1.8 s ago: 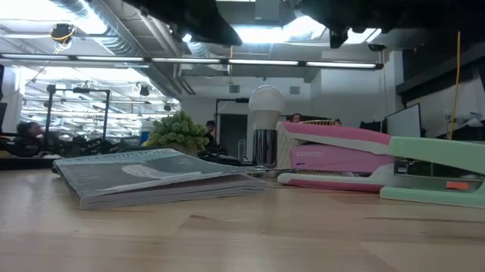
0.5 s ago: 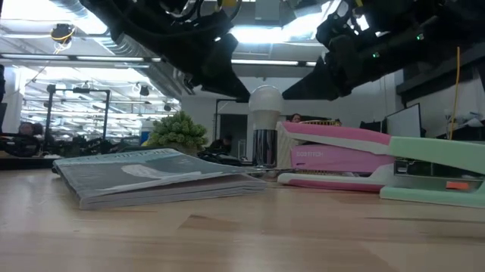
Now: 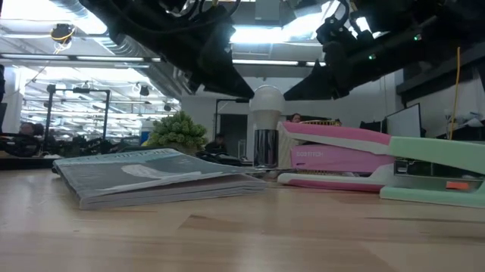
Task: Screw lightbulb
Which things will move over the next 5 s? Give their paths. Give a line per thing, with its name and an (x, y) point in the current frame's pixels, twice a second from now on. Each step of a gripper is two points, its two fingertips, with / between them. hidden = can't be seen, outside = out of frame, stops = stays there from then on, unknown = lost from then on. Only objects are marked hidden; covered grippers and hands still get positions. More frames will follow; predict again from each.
robot's left gripper: (252, 95)/(252, 95) (256, 78)/(256, 78) (251, 64)/(251, 64) (254, 100)/(254, 100) (253, 98)/(253, 98) (254, 95)/(255, 95) (253, 66)/(253, 66) (251, 95)/(251, 95) (251, 99)/(251, 99) (250, 102)/(250, 102) (249, 76)/(249, 76)
robot's right gripper: (285, 96)/(285, 97) (285, 95)/(285, 95) (299, 31)/(299, 32) (287, 81)/(287, 81) (282, 100)/(283, 100) (285, 103)/(285, 103) (286, 71)/(286, 71) (282, 81)/(282, 82) (283, 97)/(283, 97) (284, 99)/(285, 99) (287, 61)/(287, 61)

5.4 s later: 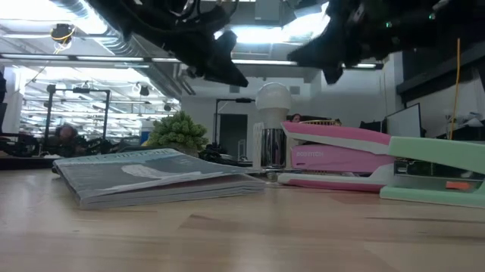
white lightbulb: (274, 107) (272, 107) (271, 107) (268, 109) (255, 111) stops
chrome lamp socket: (274, 154) (273, 154) (271, 154) (271, 154) (254, 154) stops
robot's left gripper: (247, 83)/(247, 83) (258, 102)/(258, 102) (258, 99)/(258, 99) (255, 104)/(255, 104) (257, 95)/(257, 95) (250, 84)/(250, 84) (249, 102)/(249, 102) (247, 104)/(247, 104) (249, 103)/(249, 103) (248, 96)/(248, 96) (239, 81)/(239, 81)
robot's right gripper: (290, 53)/(289, 54) (284, 93)/(284, 94) (285, 99)/(285, 99) (288, 103)/(288, 103) (287, 101)/(288, 102) (278, 77)/(278, 78) (275, 100)/(276, 101) (274, 101)/(274, 101) (278, 105)/(279, 105) (277, 102)/(278, 102) (279, 62)/(279, 62)

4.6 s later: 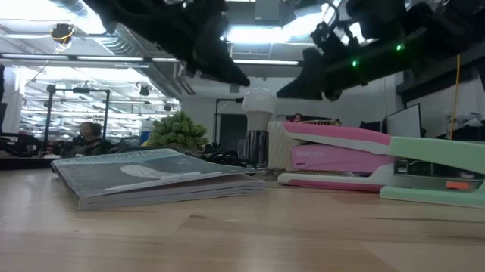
robot's left gripper: (247, 85)/(247, 85) (238, 87)/(238, 87) (244, 107)/(244, 107) (247, 101)/(247, 101) (250, 67)/(250, 67) (242, 90)/(242, 90) (245, 99)/(245, 99) (249, 91)/(249, 91) (250, 63)/(251, 63) (252, 101)/(252, 101) (251, 101)/(251, 101)
robot's right gripper: (278, 95)/(278, 95) (279, 69)/(279, 69) (278, 103)/(279, 103) (277, 108)/(278, 108) (282, 66)/(282, 67) (280, 81)/(280, 81) (278, 101)/(278, 101) (281, 107)/(281, 107) (282, 66)/(283, 66) (278, 89)/(278, 89) (276, 98)/(277, 99)

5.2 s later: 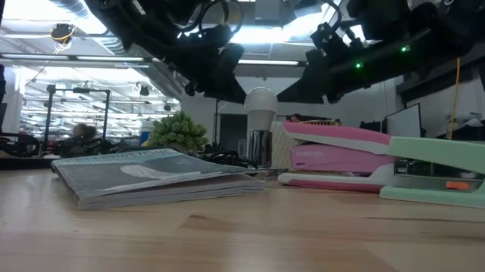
white lightbulb: (261, 110) (264, 130) (267, 149) (269, 161) stops
robot's left gripper: (250, 101)/(250, 101) (253, 101)/(253, 101) (255, 94)/(255, 94) (228, 11)/(228, 11) outside (161, 4)/(161, 4) (156, 52)/(156, 52) (147, 76)/(147, 76) (141, 102)/(141, 102) (135, 112)/(135, 112) (135, 76)/(135, 76)
robot's right gripper: (277, 99)/(278, 99) (278, 103)/(278, 103) (275, 96)/(276, 97) (311, 22)/(311, 22) outside (383, 20)/(382, 21) (381, 58)/(381, 58) (378, 76)/(378, 77) stops

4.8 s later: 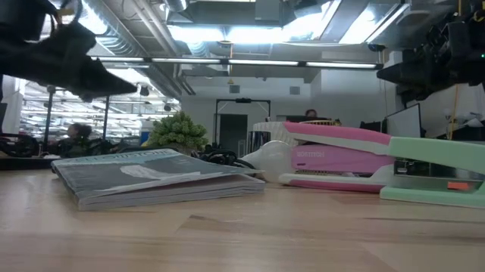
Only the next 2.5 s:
robot's left gripper: (136, 91)/(136, 91) (133, 69)/(133, 69) stops

